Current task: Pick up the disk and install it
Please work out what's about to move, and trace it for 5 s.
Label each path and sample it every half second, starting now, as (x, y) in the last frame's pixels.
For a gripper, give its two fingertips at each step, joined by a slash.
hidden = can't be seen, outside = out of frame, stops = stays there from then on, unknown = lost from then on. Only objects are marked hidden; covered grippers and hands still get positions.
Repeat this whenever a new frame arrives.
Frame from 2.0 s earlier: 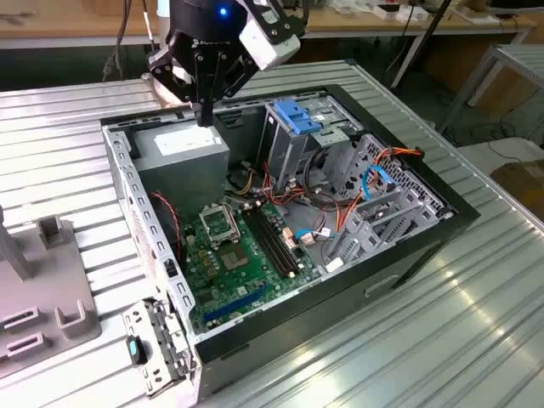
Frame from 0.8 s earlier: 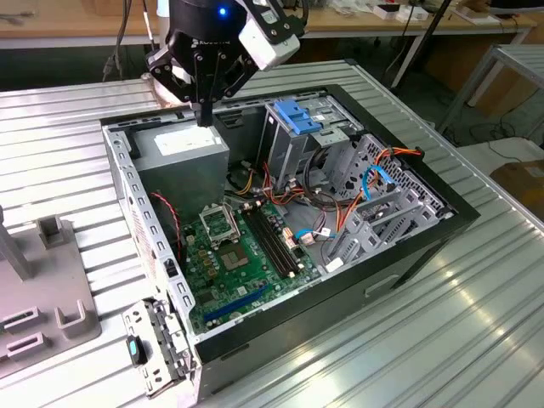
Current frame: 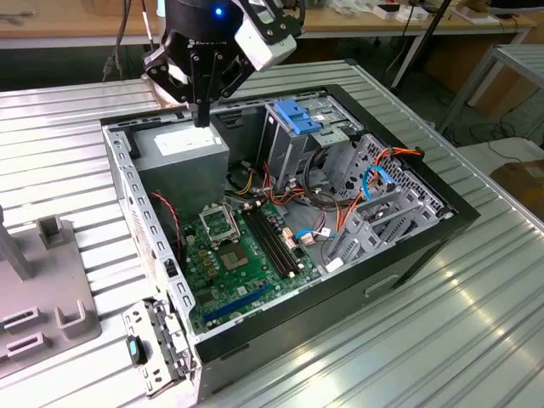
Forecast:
gripper: (203, 123)/(203, 123) (202, 123)/(202, 123) (200, 124)/(199, 124) (196, 124)/(195, 124) (192, 125)/(192, 125) (190, 125)/(190, 125) (187, 126)/(186, 126) (184, 126)/(184, 126) (181, 127)/(181, 127) (179, 127)/(178, 127) (177, 128)/(176, 128)

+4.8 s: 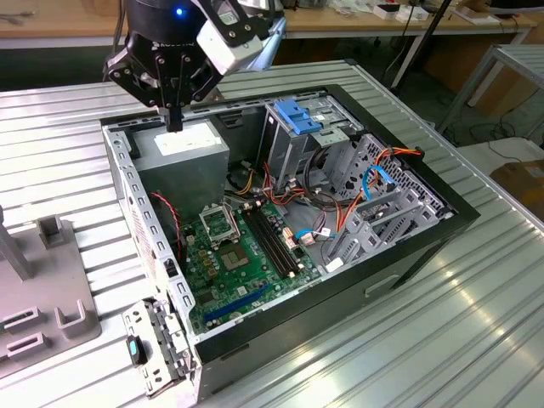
gripper: (177, 128)/(177, 128) (176, 128)/(175, 128) (172, 128)/(172, 128) (168, 129)/(168, 129) (165, 130)/(164, 130) (157, 131)/(157, 131) (148, 133)/(148, 133) (139, 134)/(139, 134) (134, 135)/(134, 135) (128, 136)/(127, 136) (123, 137)/(123, 137)

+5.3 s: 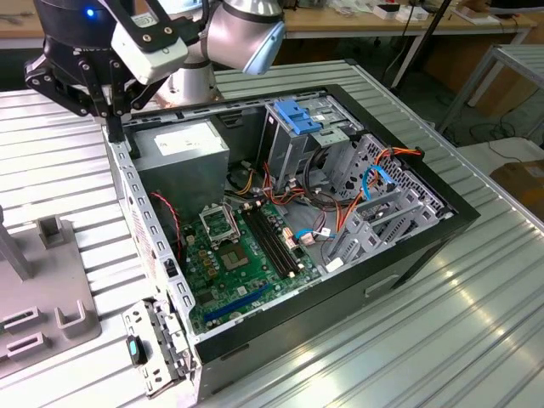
gripper: (120, 138)/(120, 138) (114, 139)/(114, 139) (108, 140)/(107, 140) (102, 141)/(101, 141) (98, 142)/(97, 142) (90, 143)/(89, 143) (83, 144)/(82, 144) (81, 145)/(81, 145) (64, 147)/(64, 148) (54, 149)/(54, 149) (53, 150)/(52, 150)

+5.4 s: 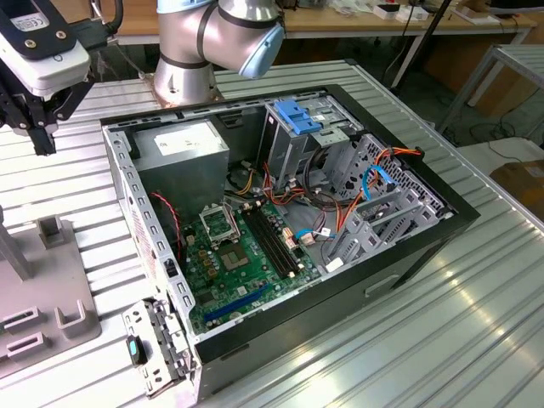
gripper: (53, 150)/(52, 150) (48, 151)/(47, 151) (37, 152)/(37, 152) (29, 154)/(28, 154) (28, 154)/(27, 154) (28, 154)/(27, 154) (26, 154)/(25, 154) (17, 156)/(16, 156) (2, 159)/(2, 159) outside outside

